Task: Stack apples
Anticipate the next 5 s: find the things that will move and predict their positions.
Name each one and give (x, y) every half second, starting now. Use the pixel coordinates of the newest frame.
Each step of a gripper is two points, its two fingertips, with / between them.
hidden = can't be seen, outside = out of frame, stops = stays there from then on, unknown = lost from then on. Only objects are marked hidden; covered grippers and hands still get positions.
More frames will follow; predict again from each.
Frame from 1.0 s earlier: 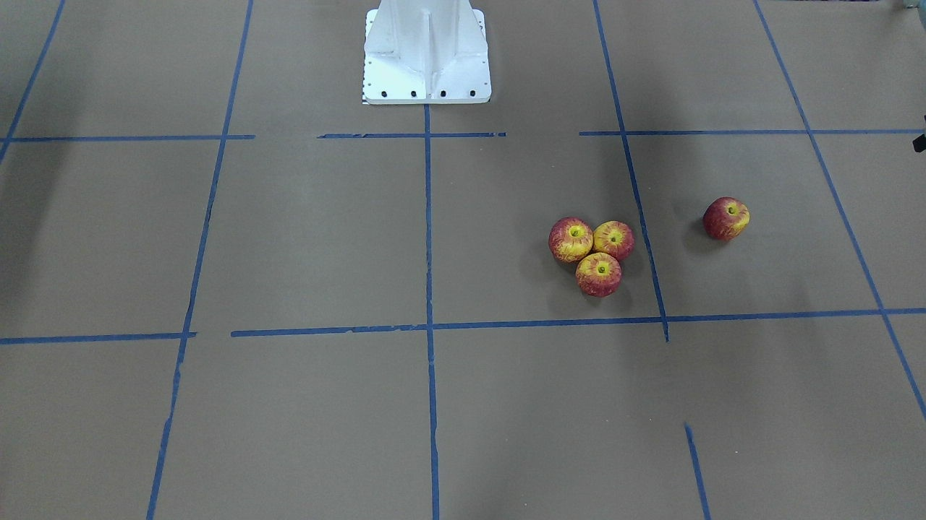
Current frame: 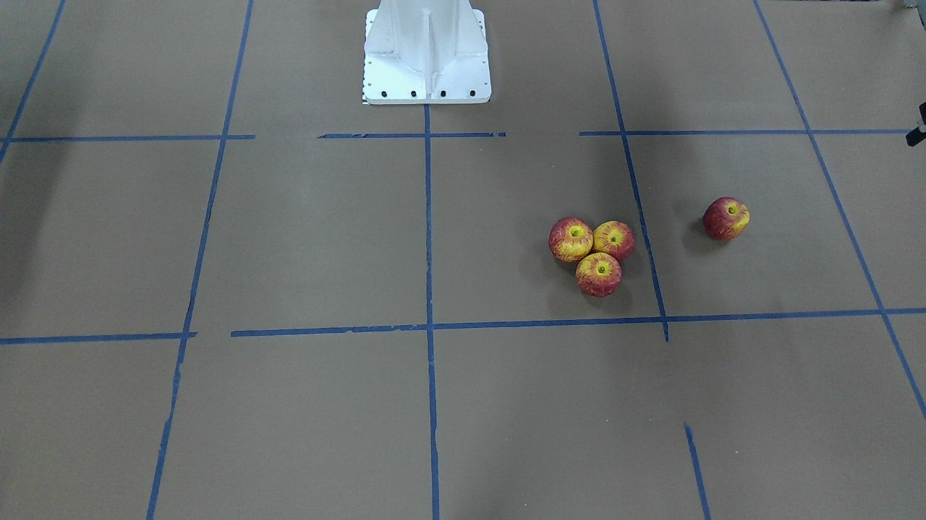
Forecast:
red-yellow apple: (726, 218) (726, 218) (726, 218) (726, 218) (726, 218) (726, 219) (714, 219) (664, 216) (616, 214) (612, 220) (607, 227)
robot's left gripper: outside/(907, 144) (903, 183)/(853, 162) (797, 214)/(749, 206) (774, 223)/(726, 220) (751, 222)/(705, 220) (748, 224)/(702, 223) (734, 225)/(700, 223) (687, 215)/(650, 213) (632, 219)/(594, 220) (610, 226)/(572, 229) (618, 233)/(580, 237)

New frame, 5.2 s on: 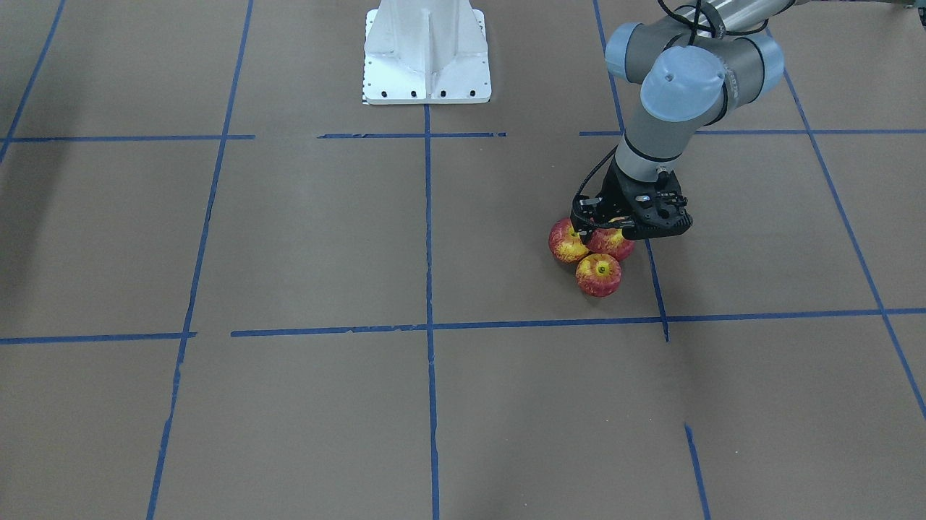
robot's left gripper: (621, 236)/(583, 240) (620, 240)/(583, 245) (633, 235)/(582, 240) (732, 222)/(675, 221) (891, 206)/(831, 194) outside/(918, 164) outside/(924, 156) outside/(924, 148) outside outside outside/(922, 163)

